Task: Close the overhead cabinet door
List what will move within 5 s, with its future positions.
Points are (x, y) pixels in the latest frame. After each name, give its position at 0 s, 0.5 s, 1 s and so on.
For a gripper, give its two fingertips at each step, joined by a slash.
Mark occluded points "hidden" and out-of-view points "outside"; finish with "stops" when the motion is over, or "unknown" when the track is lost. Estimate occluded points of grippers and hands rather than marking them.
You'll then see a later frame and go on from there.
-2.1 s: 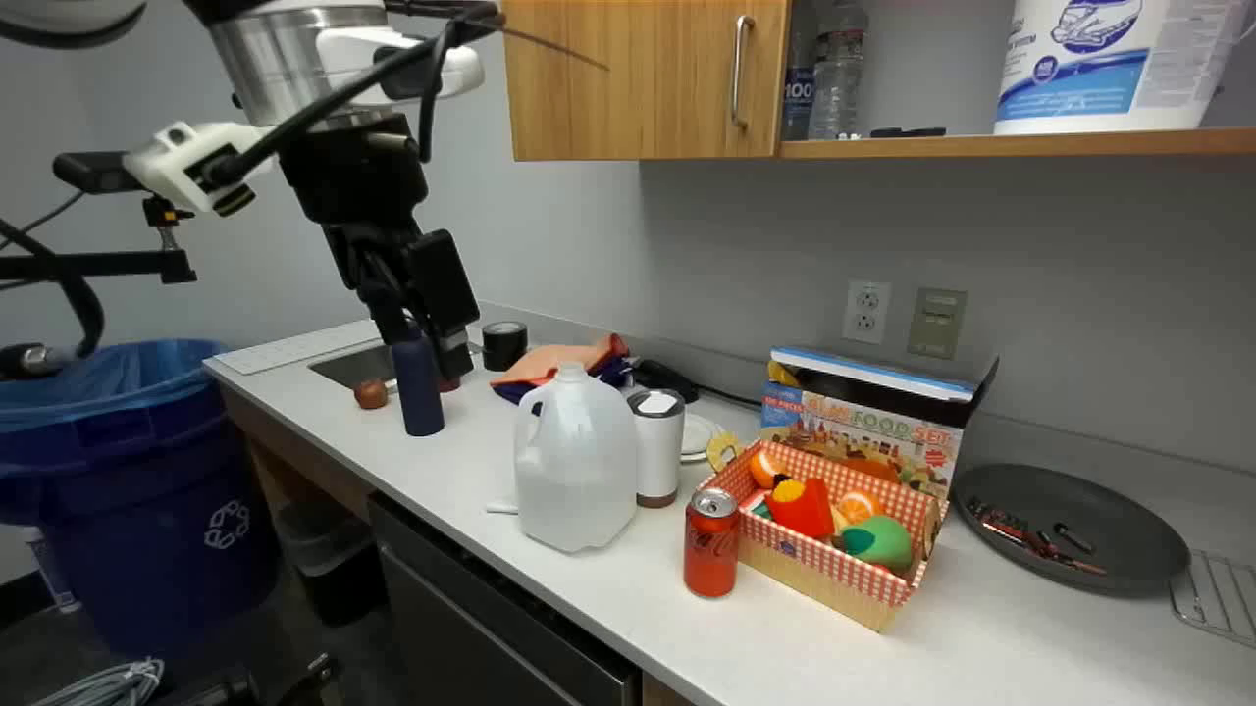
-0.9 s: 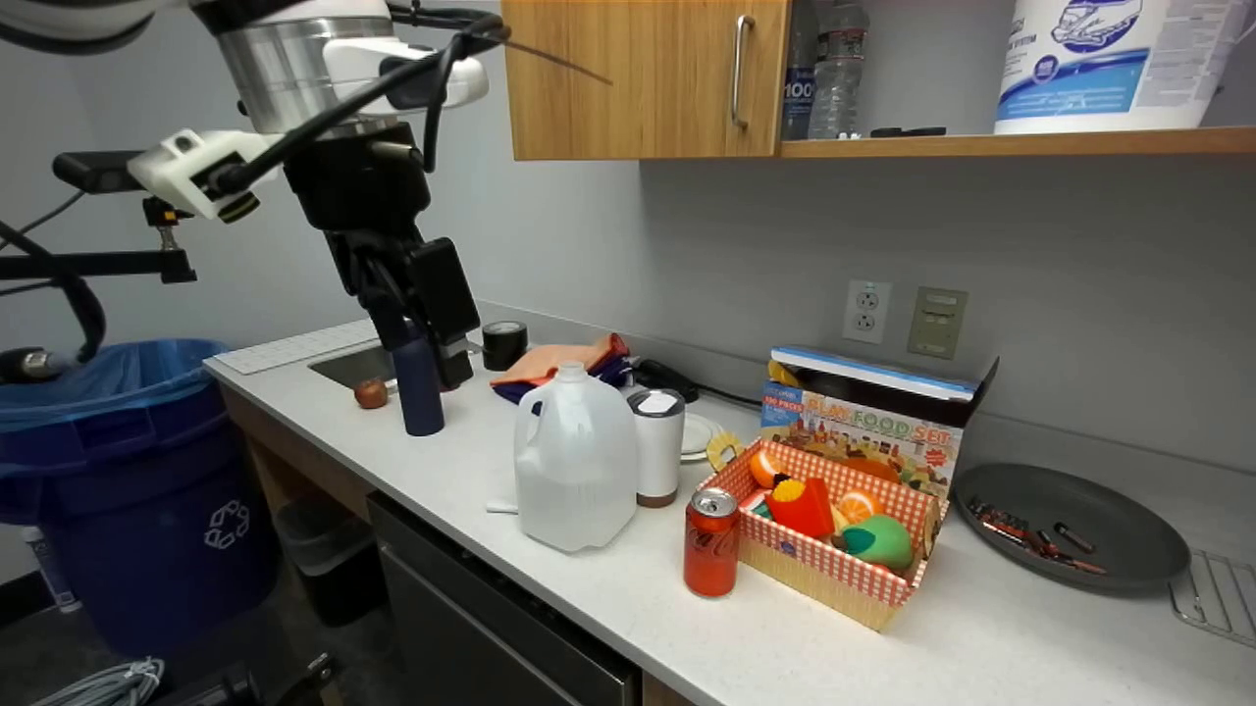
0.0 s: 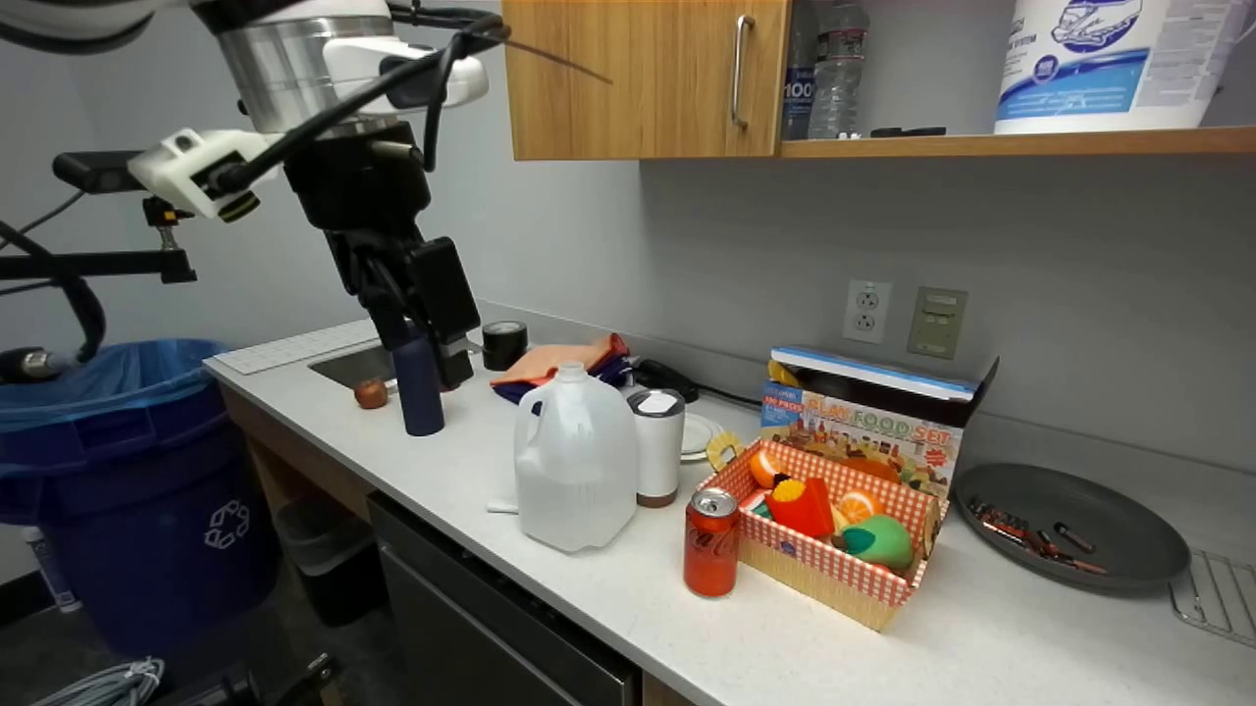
black robot gripper: (459, 380)/(446, 384) (477, 344)/(465, 348) (510, 357)/(496, 365) (536, 336)/(519, 345) outside outside outside outside outside outside outside

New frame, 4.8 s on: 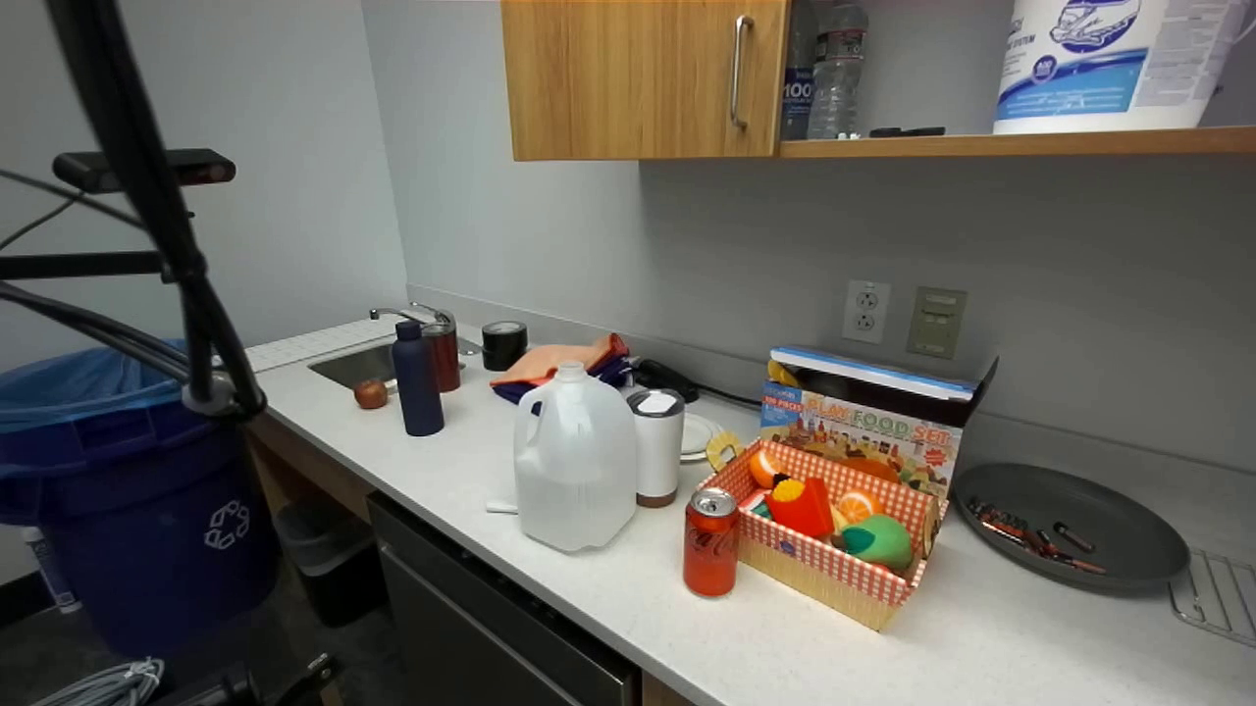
wooden cabinet door with metal handle: hidden hidden hidden hidden hidden hidden hidden (1146, 75) (1114, 75) (1066, 76) (1018, 76)

